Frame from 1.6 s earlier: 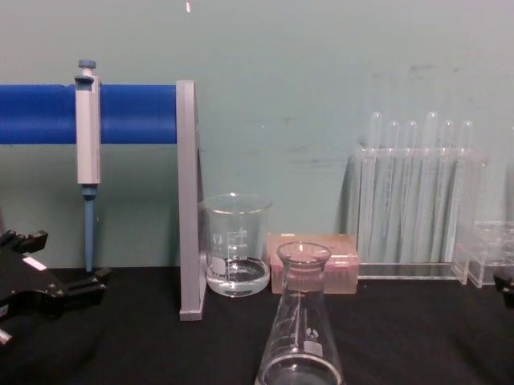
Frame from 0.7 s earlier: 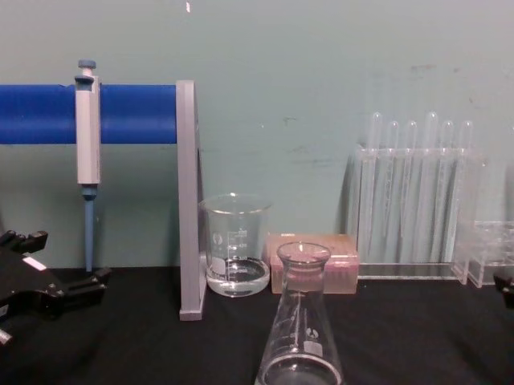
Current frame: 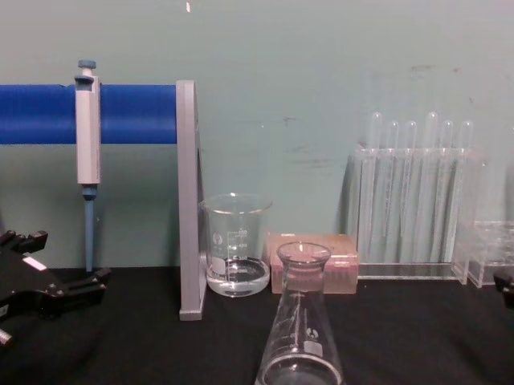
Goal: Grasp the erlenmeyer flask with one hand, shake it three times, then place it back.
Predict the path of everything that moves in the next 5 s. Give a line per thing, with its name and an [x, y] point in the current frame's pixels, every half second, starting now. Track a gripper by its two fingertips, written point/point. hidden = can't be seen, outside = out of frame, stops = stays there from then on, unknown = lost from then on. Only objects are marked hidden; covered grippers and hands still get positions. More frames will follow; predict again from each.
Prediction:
robot's right gripper: [500, 277]/outside [476, 281]/outside [414, 285]/[459, 255] [351, 299]/[391, 263] [311, 304]/[352, 266] [284, 305]/[326, 266] [269, 298]/[312, 261] [261, 295]/[304, 260] [261, 295]/[305, 259] [265, 289]/[299, 262] [273, 284]/[293, 267]

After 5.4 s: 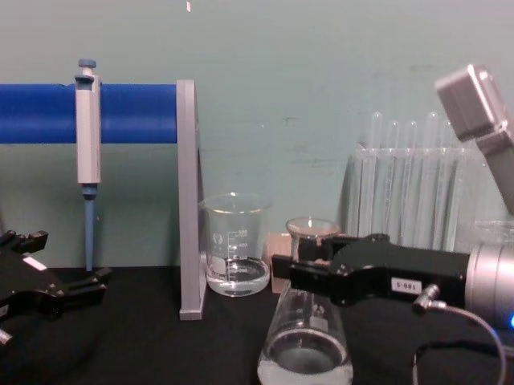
glass erlenmeyer flask: [307, 314] [321, 256] [335, 210] [339, 200] [339, 200] [340, 200] [337, 207] [314, 220] [272, 252] [265, 255] [283, 247]
robot's right gripper: [277, 260]/[298, 245] [293, 194]/[315, 182] [311, 140]/[335, 130] [317, 130]/[341, 120] [317, 132]/[341, 123] [315, 135]/[339, 126] [311, 142]/[335, 132] [286, 150]/[310, 140] [239, 174]/[263, 160] [210, 185]/[234, 168] [251, 166]/[275, 153]

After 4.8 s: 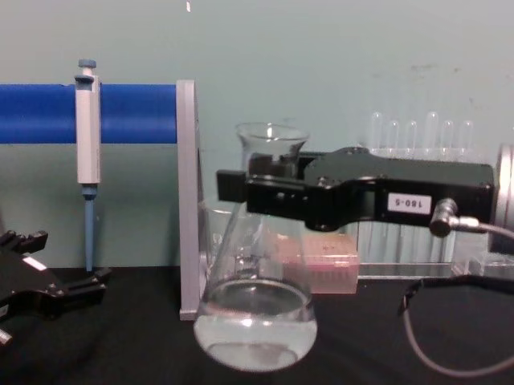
glass erlenmeyer flask: [260, 257] [317, 232] [374, 207] [368, 209] [362, 212] [334, 220] [279, 243] [245, 265] [255, 257] [304, 228] [360, 210]
robot's right gripper: [225, 178]/[249, 163] [295, 155]/[318, 145] [351, 146]/[375, 137] [374, 146]/[398, 137] [362, 146]/[386, 137] [306, 154]/[330, 143] [243, 170]/[268, 157] [204, 190]/[228, 172] [206, 191]/[230, 174] [276, 156]/[299, 144] [337, 147]/[361, 137]

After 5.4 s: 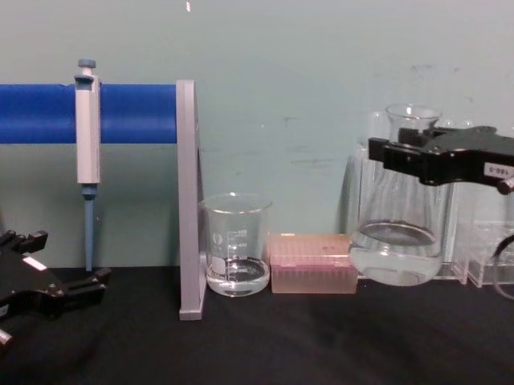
glass erlenmeyer flask: [400, 203] [413, 204] [389, 205] [341, 214] [322, 233] [314, 259] [312, 284] [312, 304] [312, 316] [313, 325] [315, 330]
robot's right gripper: [376, 144]/[401, 135] [394, 147]/[419, 137] [366, 144]/[390, 134] [314, 150]/[338, 139] [290, 166]/[314, 153] [283, 197]/[307, 183] [283, 224]/[306, 210] [281, 244]/[304, 230] [280, 258]/[303, 245] [283, 270]/[305, 256] [284, 278]/[307, 264]

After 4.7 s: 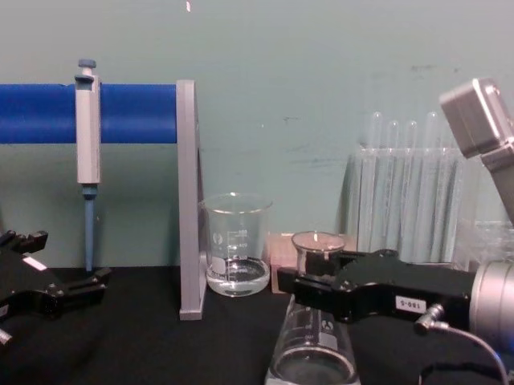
robot's right gripper: [283, 274]/[305, 259] [285, 279]/[307, 264] [286, 284]/[308, 269] [285, 286]/[309, 269] [274, 294]/[319, 263] [275, 294]/[323, 261] [307, 297]/[353, 262] [349, 293]/[394, 258] [390, 240]/[444, 217] [404, 244]/[463, 228] [400, 276]/[459, 259]

